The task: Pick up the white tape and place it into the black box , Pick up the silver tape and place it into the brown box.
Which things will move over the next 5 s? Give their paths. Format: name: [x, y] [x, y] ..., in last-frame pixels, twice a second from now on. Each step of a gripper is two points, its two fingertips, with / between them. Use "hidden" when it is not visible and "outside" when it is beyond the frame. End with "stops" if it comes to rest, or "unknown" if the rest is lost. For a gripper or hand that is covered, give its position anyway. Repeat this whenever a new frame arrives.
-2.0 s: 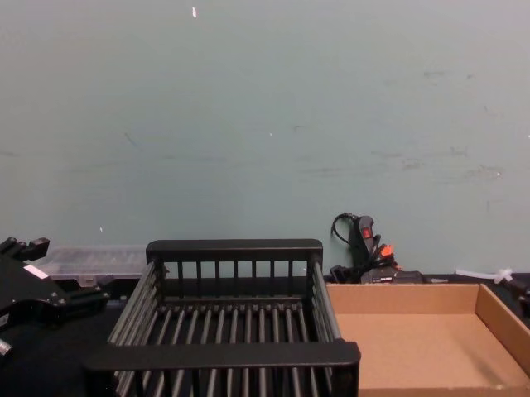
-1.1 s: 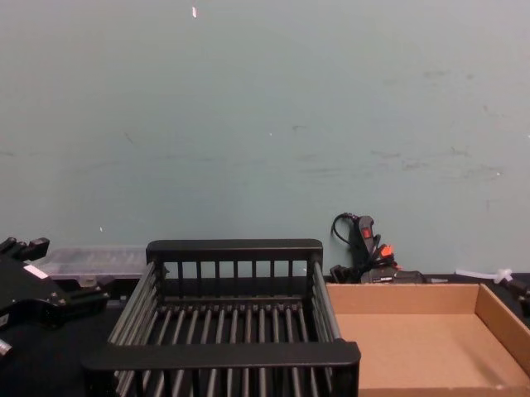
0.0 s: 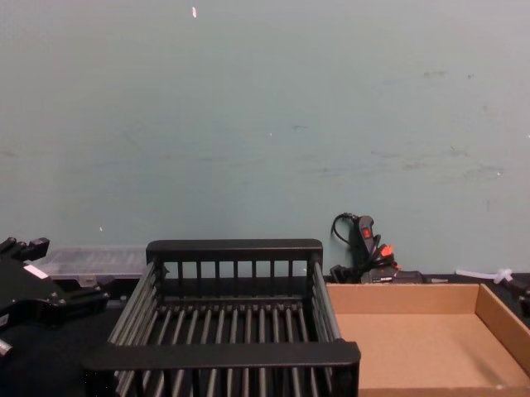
right gripper: [506, 285]/[528, 252] [504, 287]/[528, 254] [500, 289]/[528, 256] [476, 324]/[528, 289] [461, 369]/[521, 328] outside outside outside outside outside outside

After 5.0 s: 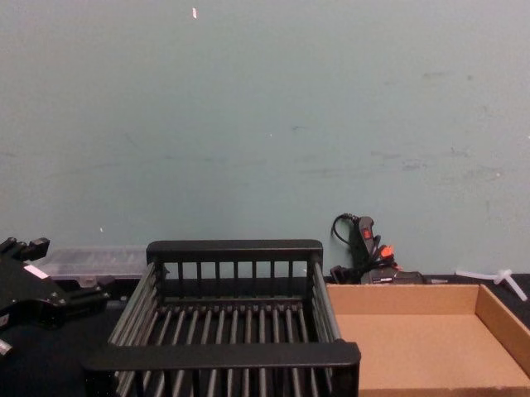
silver tape roll: hidden hidden hidden [475, 390] [454, 349] [433, 309] [430, 310] [431, 321] [432, 332] [434, 342] [435, 353]
right gripper: outside outside outside [483, 373]/[498, 361] [460, 331]/[474, 320] [438, 288]/[451, 278] [434, 290]/[447, 280] [434, 302]/[448, 294] [432, 312]/[450, 301] [426, 316]/[456, 300] [419, 320]/[462, 298]

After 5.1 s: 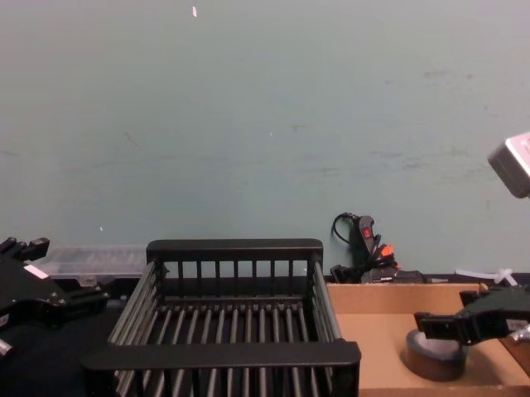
right gripper: [418, 321]/[463, 298] [416, 311]/[471, 286] [425, 313]/[482, 286] [419, 353]/[475, 319] [396, 395]/[449, 363] [359, 395]/[406, 391] outside outside outside outside outside

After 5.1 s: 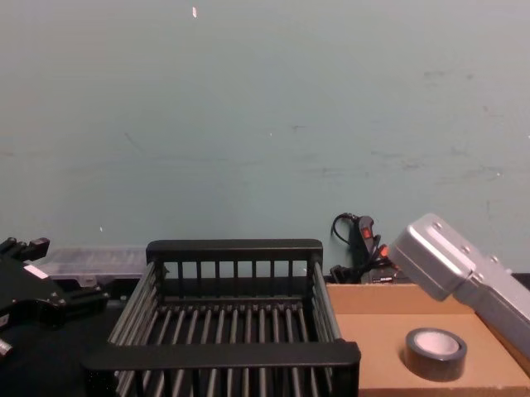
white tape roll: hidden hidden hidden hidden hidden hidden [315, 299] [284, 279] [260, 289] [256, 317] [257, 348]
right gripper: outside outside outside outside outside outside [333, 269]/[343, 261] [303, 253]/[312, 245] [280, 262]/[289, 256] [272, 272]/[286, 261] [268, 280]/[288, 264]

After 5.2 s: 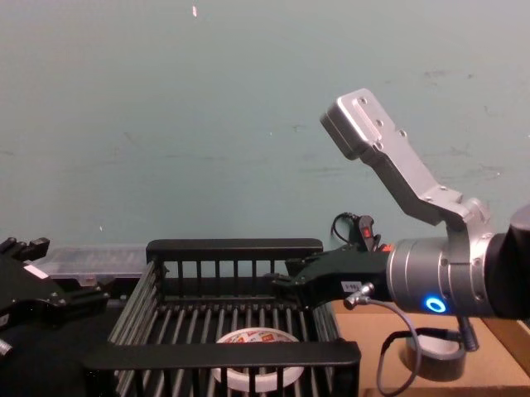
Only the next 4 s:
right gripper: [267, 283]/[289, 265] [261, 280]/[298, 255] [255, 276]/[307, 245] [304, 254]/[357, 222] [386, 285]/[442, 247] [401, 312]/[459, 270] [413, 333]/[473, 288] stops

